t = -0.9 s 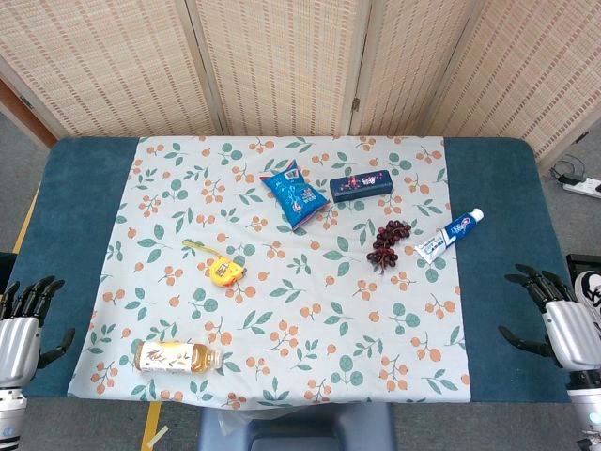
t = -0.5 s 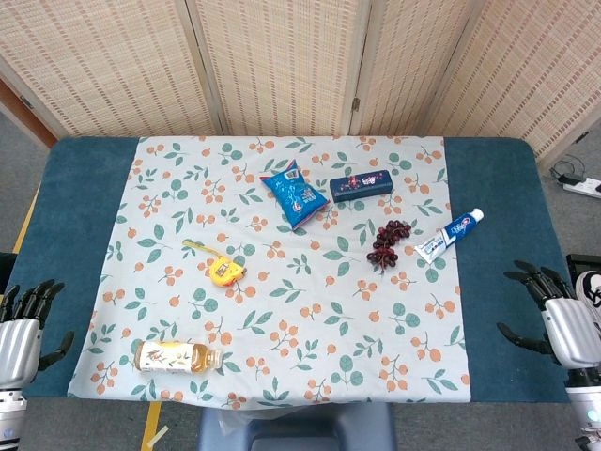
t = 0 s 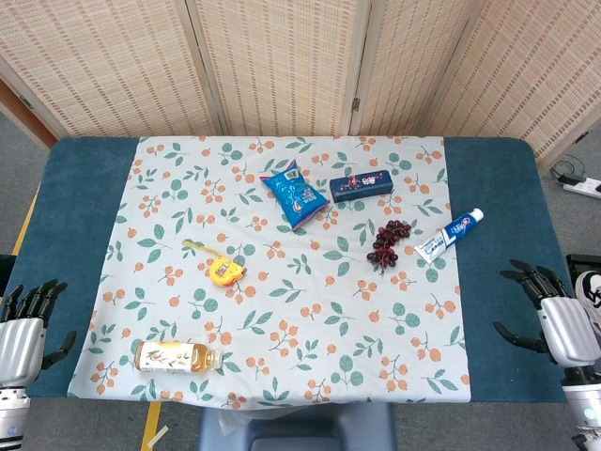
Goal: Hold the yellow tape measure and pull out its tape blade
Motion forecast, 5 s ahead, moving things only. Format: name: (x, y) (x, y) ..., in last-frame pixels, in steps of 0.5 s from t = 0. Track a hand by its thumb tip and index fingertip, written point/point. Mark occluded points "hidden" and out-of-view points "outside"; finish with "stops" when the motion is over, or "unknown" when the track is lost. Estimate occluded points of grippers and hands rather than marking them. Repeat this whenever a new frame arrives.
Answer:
yellow tape measure: (225, 272) (225, 272) (225, 272) (225, 272) (227, 272) (227, 271) (227, 268) (225, 262) (232, 266) (251, 271) (263, 276)
left robot hand: (75, 332)/(67, 284) (111, 308)/(114, 262) (179, 286)/(200, 243) (208, 288)/(233, 250) (213, 286)/(235, 254) (217, 284)/(235, 256) (219, 281)/(234, 253) (220, 279)/(232, 247) (227, 285)/(239, 248) (245, 291)/(258, 254) (257, 294)/(270, 258)
right robot hand: (495, 323)/(500, 272) (489, 319)/(494, 268) (487, 319)/(492, 267) (489, 318)/(493, 267) (490, 319)/(495, 267) (491, 319)/(497, 268) (489, 319)/(495, 267) (424, 312)/(416, 265) (345, 299)/(332, 262) (311, 293)/(298, 259) (300, 293)/(288, 260)

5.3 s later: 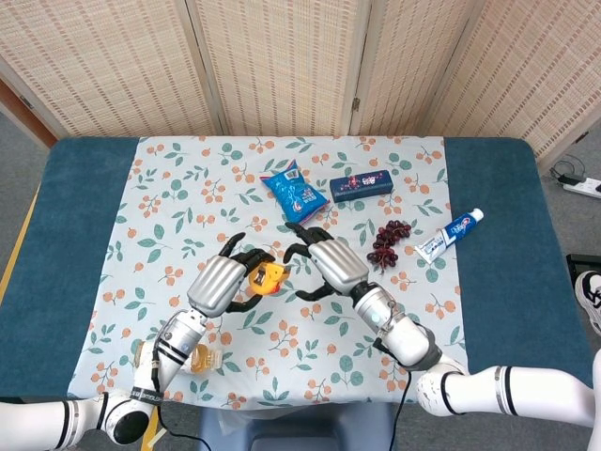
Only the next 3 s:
yellow tape measure: (268, 278) (269, 276) (267, 275) (269, 278) (261, 276) (240, 272) (227, 268)
left robot hand: (260, 295)/(274, 259) (262, 293)/(277, 257) (261, 293)/(275, 256) (264, 295)/(277, 259) (255, 293)/(268, 258) (233, 288)/(246, 256) (221, 284)/(233, 252)
right robot hand: (297, 293)/(285, 261) (296, 293)/(285, 263) (300, 288)/(299, 272) (300, 278)/(302, 272) (307, 277)/(309, 271) (335, 276)/(337, 270) (365, 274)/(368, 269)

